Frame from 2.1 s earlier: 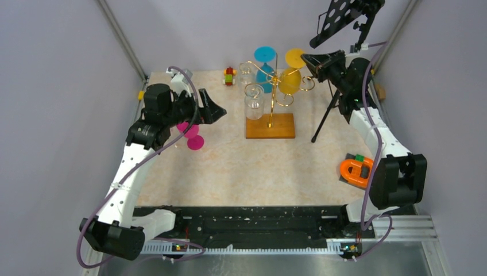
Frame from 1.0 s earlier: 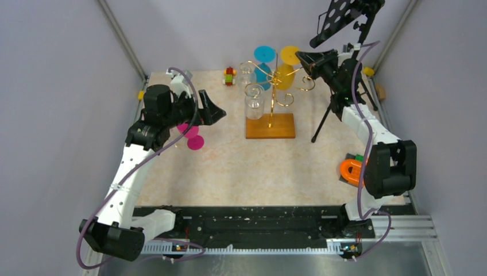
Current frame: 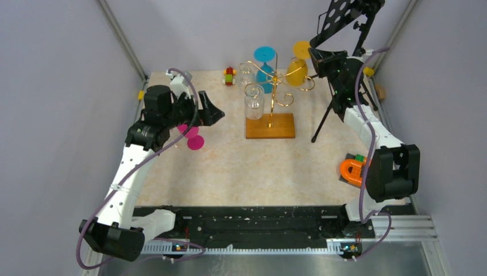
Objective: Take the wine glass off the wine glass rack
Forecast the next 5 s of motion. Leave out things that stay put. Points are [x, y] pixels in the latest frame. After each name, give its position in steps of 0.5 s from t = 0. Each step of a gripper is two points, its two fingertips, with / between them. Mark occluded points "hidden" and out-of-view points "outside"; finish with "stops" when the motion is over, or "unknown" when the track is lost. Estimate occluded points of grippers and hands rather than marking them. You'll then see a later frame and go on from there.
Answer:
yellow wine glass: [298, 66] [312, 71] [333, 97] [312, 117] [291, 137] [291, 127] [286, 120] [271, 125] [266, 123] [255, 122] [231, 129]
robot's left gripper: [205, 112]/[223, 112] [200, 111]/[219, 111] [197, 113]/[217, 114] [231, 126]/[244, 130] [244, 125]/[254, 127] [246, 128]/[251, 119] [258, 126]/[257, 115] [257, 123]/[255, 119] [249, 120]/[249, 120] [245, 112]/[245, 112] [229, 124]/[229, 124]
robot's right gripper: [310, 50]/[310, 50] [325, 54]/[325, 54] [342, 81]/[342, 81] [313, 119]/[313, 119] [306, 125]/[306, 125] [318, 115]/[318, 115] [315, 112]/[315, 112] [303, 113]/[303, 113] [303, 113]/[302, 114] [310, 117]/[297, 122] [315, 115]/[315, 122]

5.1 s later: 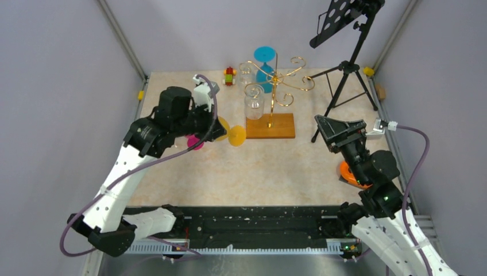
yellow wine glass: [224, 130] [212, 133] stops
robot's left gripper: [226, 131]/[226, 131] [222, 134]/[222, 134] [223, 129]/[223, 129] [221, 125]/[222, 125] [218, 124]/[226, 124] [205, 107]/[226, 104] [233, 92]/[246, 87] [244, 89]/[249, 85] [248, 87]/[252, 84] stops
robot's right gripper: [317, 115]/[319, 123] [323, 120]/[327, 128] [333, 121]/[337, 130] [335, 122]/[340, 131] [335, 122]/[340, 130] [334, 122]/[339, 131] [329, 123]/[334, 131] [324, 124]/[330, 132] [324, 124]/[330, 132] stops

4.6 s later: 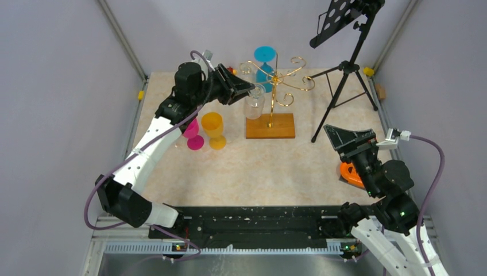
clear wine glass: [254, 103] [254, 102] [251, 101] [248, 100] [244, 99] [247, 92] [254, 90] [261, 98] [261, 104] [262, 105] [271, 107]
robot's left gripper: [251, 90]/[254, 85] [252, 89]/[253, 86] [253, 87]/[253, 87] [248, 85]/[248, 85] [245, 85]/[245, 85] [245, 81]/[245, 81] [254, 81]/[254, 81] [260, 87]/[260, 87] [261, 91]/[261, 91] [255, 92]/[255, 92] [262, 94]/[262, 94]
robot's right gripper: [326, 125]/[331, 133] [328, 125]/[333, 134] [329, 125]/[334, 134] [330, 125]/[334, 134] [330, 125]/[334, 134] [330, 125]/[335, 134] [331, 125]/[335, 134] [328, 125]/[332, 134] [326, 125]/[330, 133] [301, 121]/[305, 125] [294, 119]/[290, 117]

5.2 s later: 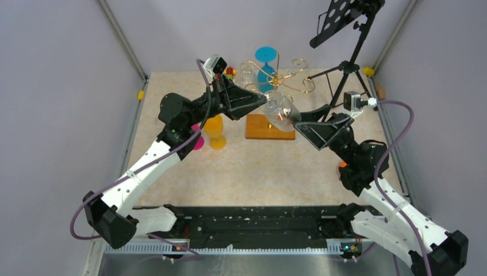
clear wine glass: [279, 111] [284, 116] [283, 115] [268, 114] [242, 135] [229, 152] [228, 154] [222, 155] stops
robot's left gripper: [265, 97]/[265, 97] [261, 100]/[261, 100] [261, 106]/[255, 100] [191, 101]/[211, 96] [161, 106]/[185, 98] [148, 110]/[172, 101] [149, 112]/[172, 102] [138, 112]/[160, 101] [138, 113]/[160, 102] [138, 112]/[161, 101] [162, 104]/[185, 98]
robot's right gripper: [295, 123]/[287, 115] [295, 128]/[295, 127] [293, 126]/[292, 125] [278, 121]/[278, 121] [236, 150]/[236, 150] [232, 156]/[232, 156] [233, 162]/[233, 162] [221, 162]/[222, 162] [213, 159]/[217, 155] [208, 154]/[214, 149] [228, 123]/[237, 117]

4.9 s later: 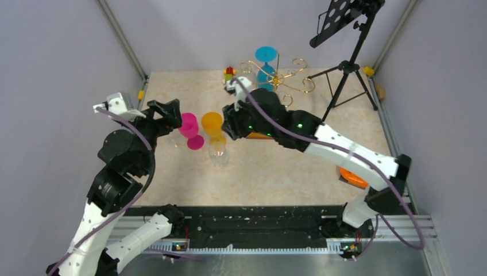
clear wine glass: [247, 77] [247, 77] [247, 77] [247, 77] [247, 77] [247, 77] [247, 77] [245, 74] [245, 72] [245, 70] [247, 67]
robot's left gripper: [156, 106]/[179, 99] [218, 94]/[237, 91] [233, 79]/[243, 72] [240, 70]/[244, 66] [242, 68]/[244, 66] [242, 69]/[244, 65] [240, 69]/[242, 67] [241, 66]/[241, 66] [240, 61]/[240, 61] [241, 60]/[241, 60] [243, 57]/[243, 57]
robot's right gripper: [223, 127]/[231, 121] [267, 114]/[282, 110] [282, 109]/[293, 107] [283, 112]/[295, 110] stops

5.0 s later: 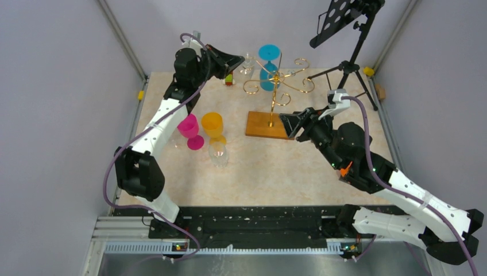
clear wine glass: [247, 66] [247, 66] [247, 65] [246, 67] [246, 68] [246, 67] [251, 68] [258, 71] [250, 74] [231, 78] [231, 91]
robot's left gripper: [243, 57]/[243, 57] [242, 56]/[242, 56] [242, 54]/[242, 54] [241, 57]/[241, 57] [241, 57]/[241, 57] [241, 56]/[241, 56] [247, 56]/[247, 56] [254, 60]/[254, 60] [245, 66]/[245, 66] [228, 67]/[228, 67] [219, 88]/[219, 88]
robot's right gripper: [282, 113]/[293, 112] [280, 114]/[291, 112] [280, 114]/[291, 112] [280, 114]/[291, 112] [281, 114]/[293, 113] [282, 115]/[293, 113] [282, 115]/[293, 113] [283, 115]/[295, 114] [283, 115]/[295, 114] [278, 117]/[293, 114] [266, 121]/[278, 116]

